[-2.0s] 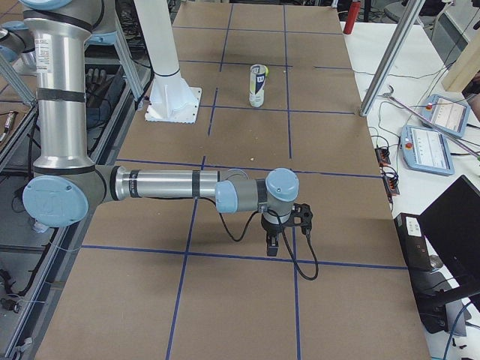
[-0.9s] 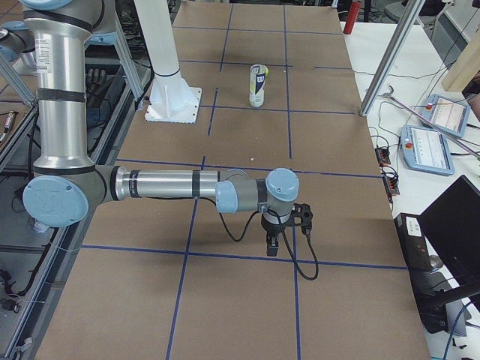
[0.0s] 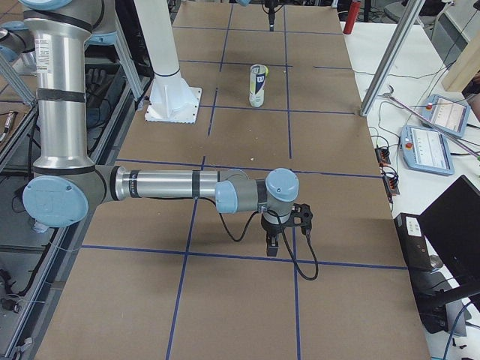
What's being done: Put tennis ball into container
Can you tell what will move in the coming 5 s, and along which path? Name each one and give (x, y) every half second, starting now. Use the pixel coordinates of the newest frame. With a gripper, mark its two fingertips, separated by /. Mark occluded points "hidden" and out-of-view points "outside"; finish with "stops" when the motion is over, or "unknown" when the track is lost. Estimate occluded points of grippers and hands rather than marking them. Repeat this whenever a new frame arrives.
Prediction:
yellow tennis ball: (263, 71) (263, 71) (263, 71) (263, 71) (263, 71) (263, 71) (263, 66) (262, 63) (260, 61) stops
robot's left gripper: (269, 28)/(269, 32) (263, 50)/(265, 56) (264, 60)/(266, 68) (261, 65)/(262, 74) (261, 69)/(263, 77) (261, 71)/(262, 79) (261, 70)/(262, 76) (262, 53)/(265, 58) (258, 52)/(263, 56) (255, 61)/(260, 67) (255, 63)/(260, 69)

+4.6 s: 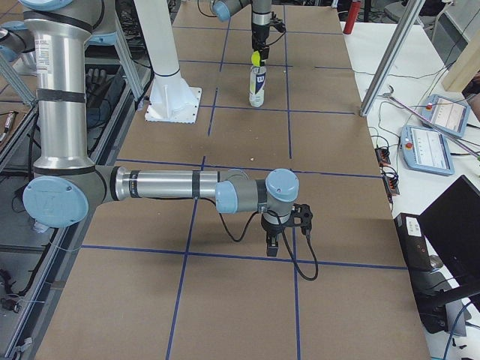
yellow tennis ball: (258, 58) (258, 60) (258, 61) (258, 65) (258, 69) stops
robot's left gripper: (255, 62)/(260, 67) (255, 63)/(260, 69) (255, 64)/(260, 71) (255, 64)/(260, 71) (255, 62)/(261, 70) (268, 50)/(271, 58) (284, 23)/(283, 30) (281, 3)/(278, 11) outside/(274, 0) outside outside/(268, 0)

